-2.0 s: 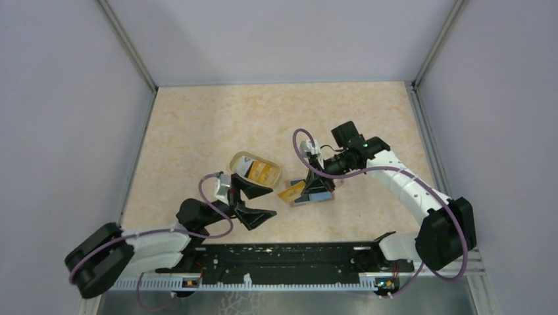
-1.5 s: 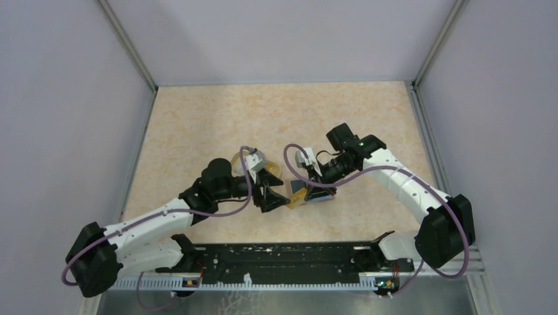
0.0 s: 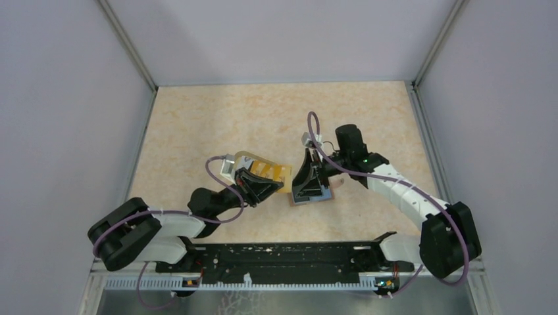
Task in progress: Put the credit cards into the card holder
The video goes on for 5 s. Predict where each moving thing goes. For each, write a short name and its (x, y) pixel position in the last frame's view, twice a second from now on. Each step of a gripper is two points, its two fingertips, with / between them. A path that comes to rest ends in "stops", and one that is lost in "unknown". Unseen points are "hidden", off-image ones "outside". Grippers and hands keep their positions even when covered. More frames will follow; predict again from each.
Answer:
gold credit card: (282, 178) (284, 178) (286, 199) (290, 205) (290, 205) (290, 205) (296, 197) (302, 189) (301, 189) (298, 188) (293, 192)
oval beige tray with cards: (259, 169) (260, 169) (260, 169) (260, 169) (260, 169) (260, 169) (256, 168) (253, 167) (252, 167) (245, 165) (237, 162)
robot's left gripper: (283, 183)/(283, 183) (285, 185)/(285, 185) (279, 169)/(283, 184) (283, 191)/(286, 202) (287, 197)/(288, 203) (288, 202)/(288, 202) (287, 200)/(287, 200) (298, 182)/(298, 182) (299, 185)/(299, 185) (292, 181)/(292, 181) (277, 189)/(277, 189)
robot's right gripper: (293, 195)/(291, 185) (285, 190)/(285, 190) (290, 206)/(290, 206) (294, 212)/(294, 212) (294, 212)/(294, 212) (295, 212)/(295, 212) (320, 181)/(323, 164) (327, 177)/(333, 169) (328, 182)/(334, 175) (308, 163)/(308, 162) (281, 182)/(281, 181)

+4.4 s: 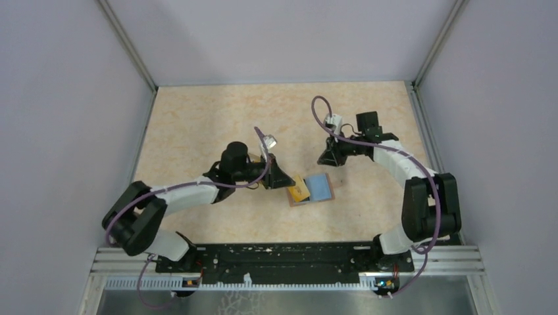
gold credit card: (299, 188) (294, 191) (289, 195) (284, 198) (302, 192) stops
oval beige tray with cards: (247, 165) (238, 162) (229, 159) (221, 156) stops
robot's left gripper: (295, 183)/(295, 183) (278, 189)/(278, 189) (274, 192)/(274, 192) (281, 194)/(281, 194) (301, 186)/(301, 186) stops
robot's right gripper: (317, 162)/(318, 161) (284, 182)/(284, 182) (255, 172)/(256, 171) (285, 153)/(286, 152) (323, 178)/(326, 172) (326, 183)/(329, 178) (327, 184)/(330, 179) stops

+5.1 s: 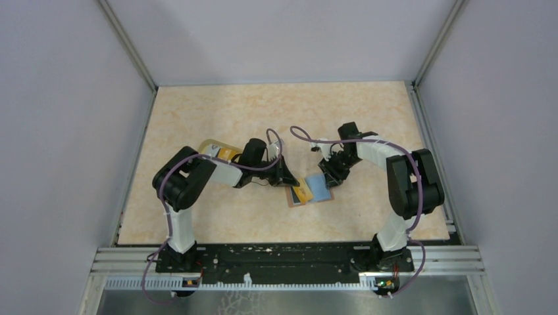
robot's right gripper: (327, 187)/(329, 183) (327, 187)/(329, 183) (326, 187)/(329, 183) (326, 187)/(329, 183) (326, 187)/(329, 183) (326, 188)/(329, 183) (325, 188)/(329, 182) (309, 180)/(310, 175) (291, 199)/(291, 198) (297, 198)/(297, 197) (302, 194)/(302, 193)

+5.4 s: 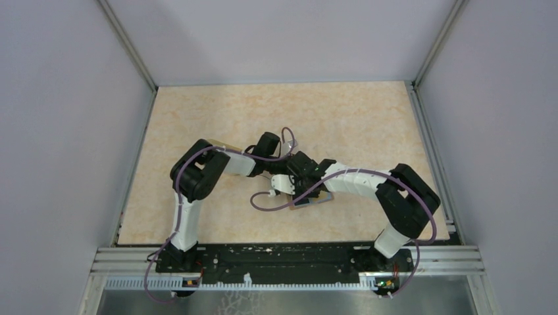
robot's left gripper: (306, 187)/(307, 186) (305, 187)/(306, 186) (298, 175)/(299, 175) (278, 174)/(284, 178) (269, 178)/(279, 183) (275, 186)/(283, 189) (277, 190)/(284, 190) (279, 190)/(285, 190) (280, 190)/(286, 191) (287, 193)/(293, 192) (300, 189)/(301, 189)
robot's right gripper: (308, 192)/(308, 191) (308, 192)/(308, 191) (320, 174)/(321, 167) (318, 174)/(321, 168) (319, 181)/(322, 175) (321, 186)/(324, 182) (323, 186)/(326, 183) (321, 187)/(323, 185) (314, 186)/(315, 185) (312, 188)/(313, 187) (317, 184)/(320, 182)

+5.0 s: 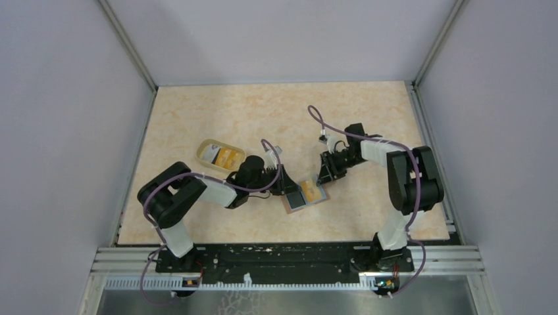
gold credit card: (310, 191) (310, 191) (307, 193) (304, 194) (298, 199) hidden hidden hidden hidden hidden hidden
robot's right gripper: (317, 184)/(320, 183) (316, 187)/(319, 186) (311, 187)/(313, 186) (308, 187)/(310, 188) (301, 193)/(302, 194) (299, 194)/(300, 195) (304, 192)/(306, 191) (303, 188)/(306, 186) (298, 188)/(301, 188) (298, 187)/(301, 186) (300, 192)/(303, 191)

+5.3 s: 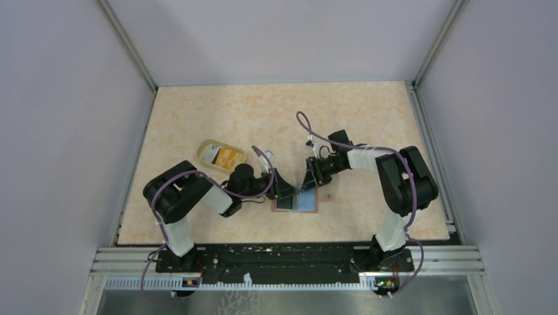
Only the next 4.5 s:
robot's right gripper: (300, 191)/(304, 190) (301, 179)/(305, 179) (298, 181)/(301, 181) (297, 182)/(301, 183) (298, 179)/(301, 179) (298, 181)/(301, 182) stops

